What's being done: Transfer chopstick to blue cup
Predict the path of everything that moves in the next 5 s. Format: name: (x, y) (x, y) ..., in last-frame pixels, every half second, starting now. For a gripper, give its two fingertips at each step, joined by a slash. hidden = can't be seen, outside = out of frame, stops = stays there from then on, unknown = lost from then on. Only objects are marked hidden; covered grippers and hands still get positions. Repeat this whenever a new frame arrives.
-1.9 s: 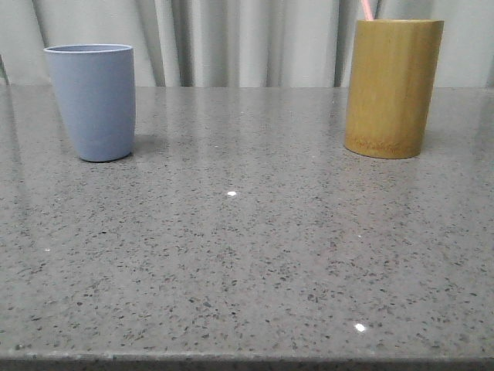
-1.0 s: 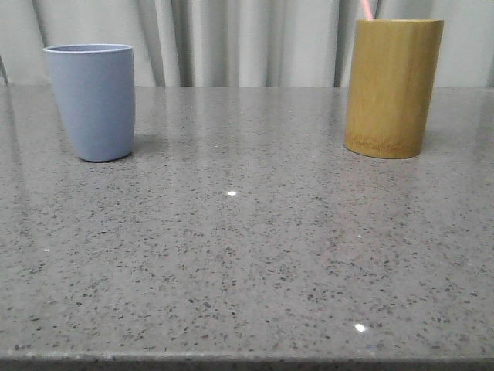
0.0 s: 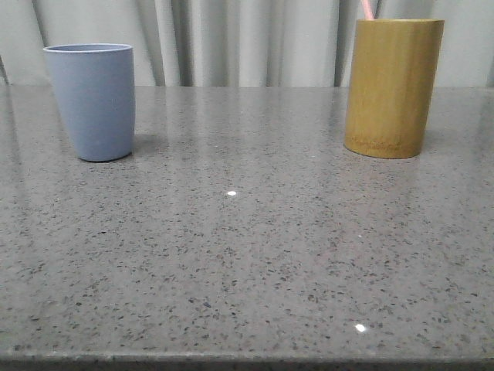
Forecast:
blue cup: (94, 100) (94, 100) (94, 100) (94, 100) (94, 100) (94, 100) (92, 100) (126, 86) (184, 87) (242, 88) (242, 92)
black gripper: outside outside outside outside outside (40, 70)/(87, 67) (49, 78)/(60, 76) (79, 67)/(90, 64) (141, 71)/(151, 68) (202, 76)/(212, 72) outside

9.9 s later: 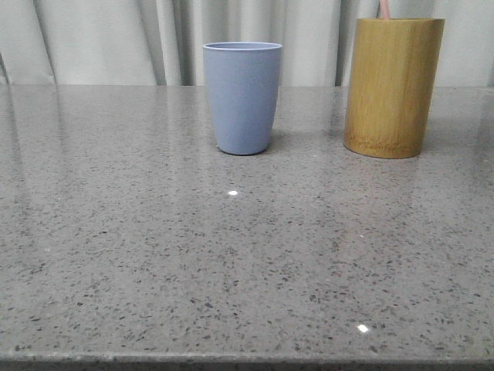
pink chopstick: (385, 11) hidden hidden (244, 20) (235, 36) (229, 45) stops

